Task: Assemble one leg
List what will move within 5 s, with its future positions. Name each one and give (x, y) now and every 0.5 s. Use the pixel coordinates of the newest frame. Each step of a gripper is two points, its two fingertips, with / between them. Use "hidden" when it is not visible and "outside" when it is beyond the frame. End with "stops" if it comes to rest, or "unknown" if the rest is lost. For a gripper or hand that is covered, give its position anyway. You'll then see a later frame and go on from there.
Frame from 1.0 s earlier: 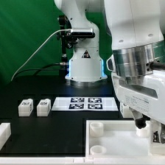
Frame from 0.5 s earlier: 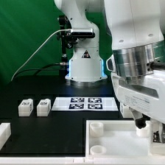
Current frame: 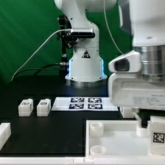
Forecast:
white table leg with tags: (159, 136) (150, 135) (149, 135) (156, 136) (159, 137) stops
white square tabletop: (125, 139) (121, 138) (121, 138) (124, 139) (125, 139) (125, 139) (125, 139) (125, 138) (125, 137) (125, 137) (126, 136)
gripper: (148, 126)/outside (128, 132)/(163, 131) (139, 130)/(154, 133) (153, 129)/(158, 136) (160, 130)/(159, 137) (149, 125)/outside (146, 126)/outside (153, 127)/outside (160, 126)/outside outside outside

